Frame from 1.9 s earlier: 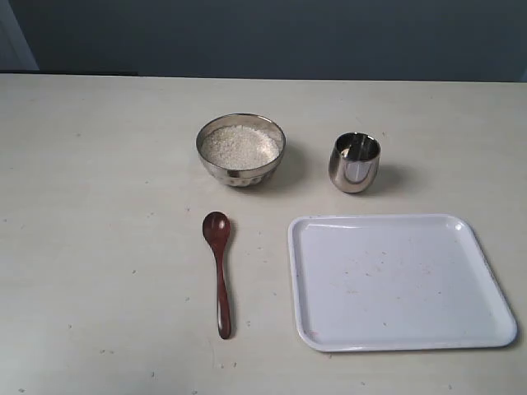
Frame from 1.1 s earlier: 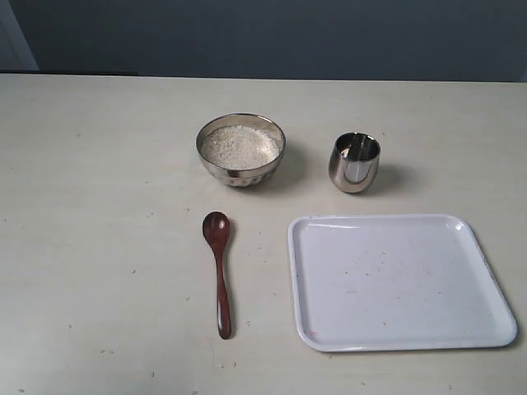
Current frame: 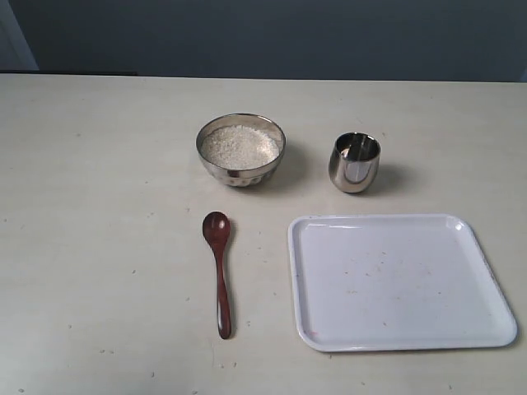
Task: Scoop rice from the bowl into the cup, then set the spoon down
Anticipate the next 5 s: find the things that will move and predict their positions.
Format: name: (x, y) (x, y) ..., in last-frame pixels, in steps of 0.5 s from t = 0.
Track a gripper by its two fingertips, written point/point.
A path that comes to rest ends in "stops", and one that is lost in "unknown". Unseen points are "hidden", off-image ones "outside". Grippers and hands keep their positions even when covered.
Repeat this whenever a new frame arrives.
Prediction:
dark red wooden spoon: (219, 273) (219, 273) (219, 273) (219, 273) (219, 274) (218, 276) (220, 249) (259, 134) (290, 130) (280, 133) (280, 134)
robot's right gripper: outside (421, 100)/(421, 100) (255, 267)/(255, 267) (214, 286)/(237, 274) (204, 295)/(235, 280) (217, 313)/(231, 307) (218, 291)/(230, 280) (282, 141)/(287, 126) (316, 151)/(318, 137) (309, 147)/(310, 134) (300, 141)/(301, 128)

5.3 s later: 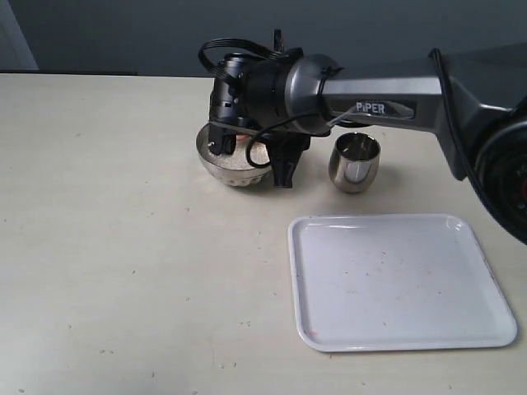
dark red wooden spoon: (281, 133) (278, 141) (275, 146) (274, 150) (278, 151) (286, 145) (307, 117) (352, 117) (406, 135) (421, 149) (413, 152)
robot's right gripper: (304, 141)/(304, 129) (302, 150)/(302, 138) (296, 159)/(297, 147) (288, 160)/(290, 148) (298, 179)/(302, 168) (311, 167)/(317, 157) (329, 143)/(337, 134) (382, 154)/(391, 146) (430, 166)/(439, 157) (449, 182)/(459, 171) (436, 184)/(445, 174)

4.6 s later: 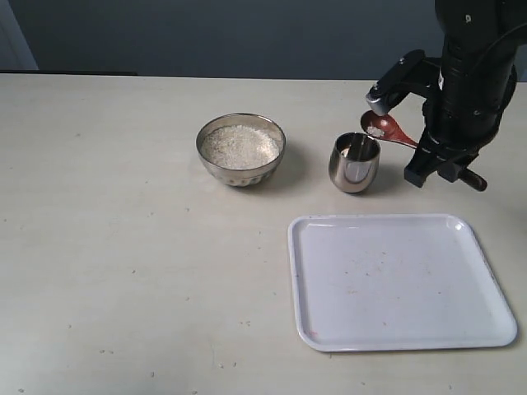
dark red wooden spoon: (423, 150) (411, 152) (410, 146) (409, 141) (410, 141) (413, 141) (418, 145) (423, 149) (418, 156) (411, 171) (395, 222)
robot's right gripper: (446, 178)/(456, 168) (432, 179)/(442, 170) (430, 160)/(438, 149) (431, 159)/(438, 147) (449, 168)/(455, 156) (430, 158)/(437, 145) (438, 159)/(444, 146) (451, 168)/(457, 155) (445, 165)/(451, 152) (439, 191)/(449, 180) (414, 259)/(421, 247)

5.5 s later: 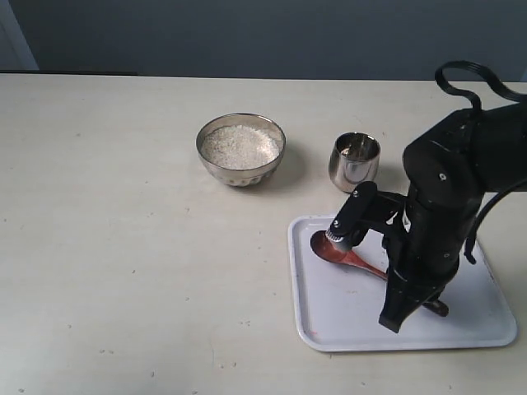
robot's right gripper: (409, 307)/(415, 294) (409, 301)/(416, 288) (414, 305)/(421, 293) (430, 304)/(440, 292) (513, 213)/(513, 213) outside outside outside outside outside outside

